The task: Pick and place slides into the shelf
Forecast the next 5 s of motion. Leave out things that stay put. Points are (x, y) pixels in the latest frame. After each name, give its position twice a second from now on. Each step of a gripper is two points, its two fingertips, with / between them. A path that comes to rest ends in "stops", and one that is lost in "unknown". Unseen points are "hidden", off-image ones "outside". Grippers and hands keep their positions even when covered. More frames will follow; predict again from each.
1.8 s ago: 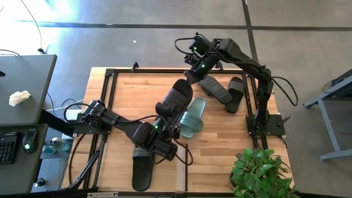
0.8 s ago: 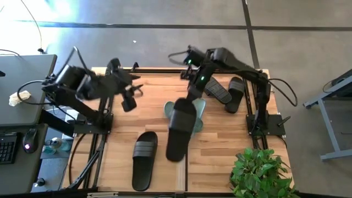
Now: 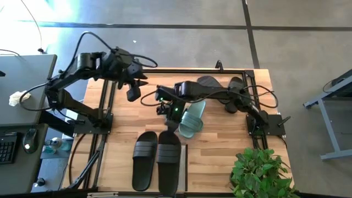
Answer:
robot's left gripper: (148, 80)/(148, 83) (145, 78)/(146, 82) (145, 78)/(145, 82) (144, 78)/(145, 82) (141, 83)/(141, 86) (142, 109)/(142, 112) (142, 128)/(142, 132) (140, 133)/(141, 137) (140, 139)/(140, 142) (140, 141)/(141, 145) (138, 134)/(139, 138)
robot's right gripper: (168, 137)/(169, 136) (166, 136)/(167, 136) (167, 139)/(168, 138) (169, 139)/(171, 135) (168, 137)/(171, 132) (174, 117)/(176, 112) (179, 127)/(179, 127) (180, 137)/(180, 137) (179, 141)/(179, 141) (178, 143)/(178, 143) (181, 139)/(181, 139)

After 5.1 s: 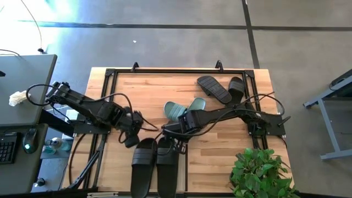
robot's left gripper: (135, 129)/(136, 132) (117, 147)/(116, 151) (118, 161)/(117, 165) (121, 169)/(120, 174) (125, 174)/(124, 178) (131, 178)/(130, 182) (135, 176)/(134, 180) (129, 177)/(128, 182) (124, 172)/(123, 176) (134, 143)/(134, 147) (148, 138)/(147, 142)
robot's right gripper: (181, 137)/(181, 137) (185, 140)/(185, 140) (181, 160)/(181, 160) (182, 161)/(182, 161) (181, 163)/(181, 163) (180, 165)/(180, 165) (179, 165)/(179, 165) (182, 164)/(182, 164) (184, 149)/(184, 149) (190, 113)/(190, 113) (193, 95)/(193, 95)

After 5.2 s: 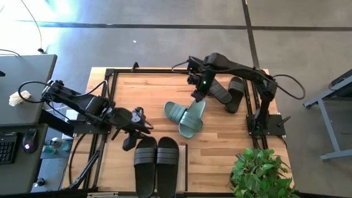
mint green slide: (192, 118) (192, 118) (192, 118) (192, 118) (189, 112) (185, 103) (182, 71) (180, 64) (175, 70) (164, 78) (166, 82)
robot's left gripper: (150, 134)/(150, 138) (152, 130)/(151, 133) (150, 131)/(148, 134) (151, 129)/(149, 132) (153, 124)/(152, 127) (156, 117)/(156, 121) (152, 88)/(153, 91) (154, 74)/(156, 76) (156, 77)/(157, 78) (141, 81)/(142, 83) (137, 81)/(139, 83)
robot's right gripper: (197, 103)/(197, 103) (197, 111)/(198, 111) (194, 114)/(197, 113) (191, 119)/(193, 118) (190, 118)/(190, 118) (186, 105)/(186, 105) (182, 70)/(182, 70) (179, 65)/(179, 65) (175, 68)/(175, 68) (163, 74)/(163, 74) (164, 75)/(164, 75)

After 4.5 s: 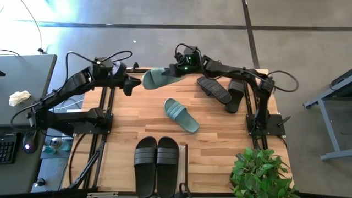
mint green slide: (164, 78) (166, 82) (167, 86) (168, 85) (172, 88) (173, 90) stops
robot's right gripper: (163, 74)/(163, 74) (164, 75)/(164, 75) (163, 81)/(163, 81) (164, 80)/(164, 81) (167, 84)/(170, 85) (171, 84)/(173, 85) (187, 94)/(190, 93) (184, 117)/(187, 116) (179, 111)/(181, 111) (178, 110)/(181, 110) (177, 115)/(179, 116)

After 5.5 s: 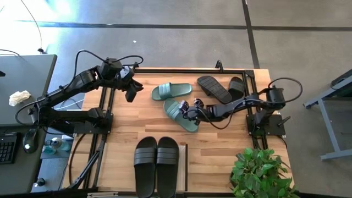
mint green slide: (181, 115) (180, 114) (179, 113) (176, 104) (174, 99) (174, 97) (174, 97) (174, 96) (174, 97) (160, 97) (148, 103)
robot's left gripper: (143, 86)/(144, 89) (142, 87)/(144, 89) (142, 90)/(143, 93) (146, 94)/(147, 96) (151, 90)/(152, 91) (153, 89)/(154, 91) (155, 91)/(156, 93) (155, 87)/(157, 89) (157, 90)/(157, 90) (145, 87)/(145, 88) (130, 92)/(130, 93)
robot's right gripper: (179, 110)/(181, 112) (177, 108)/(179, 111) (176, 109)/(176, 109) (174, 99)/(174, 99) (174, 98)/(174, 98) (172, 97)/(172, 97) (172, 96)/(172, 96) (171, 96)/(171, 96) (171, 98)/(171, 98) (171, 106)/(173, 104) (186, 96)/(188, 94)

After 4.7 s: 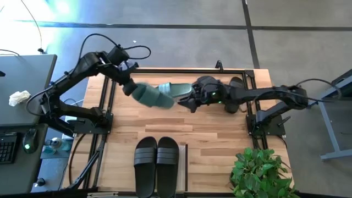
mint green slide: (152, 96) (145, 108) (137, 122) (131, 135) (128, 148) (125, 161) (123, 166) (120, 165) stops
robot's left gripper: (136, 87)/(137, 88) (132, 94)/(133, 95) (135, 107)/(135, 108) (124, 120)/(124, 120) (124, 131)/(123, 131) (126, 141)/(126, 142) (126, 146)/(125, 146) (125, 145)/(125, 145) (124, 140)/(123, 142) (125, 133)/(123, 139) (124, 125)/(122, 135)
robot's right gripper: (178, 102)/(180, 99) (187, 102)/(189, 99) (189, 105)/(190, 102) (188, 104)/(189, 101) (181, 109)/(181, 106) (181, 110)/(182, 107) (181, 110)/(182, 108) (181, 110)/(182, 108) (181, 110)/(182, 108) (181, 110)/(182, 107) (180, 106)/(181, 104)

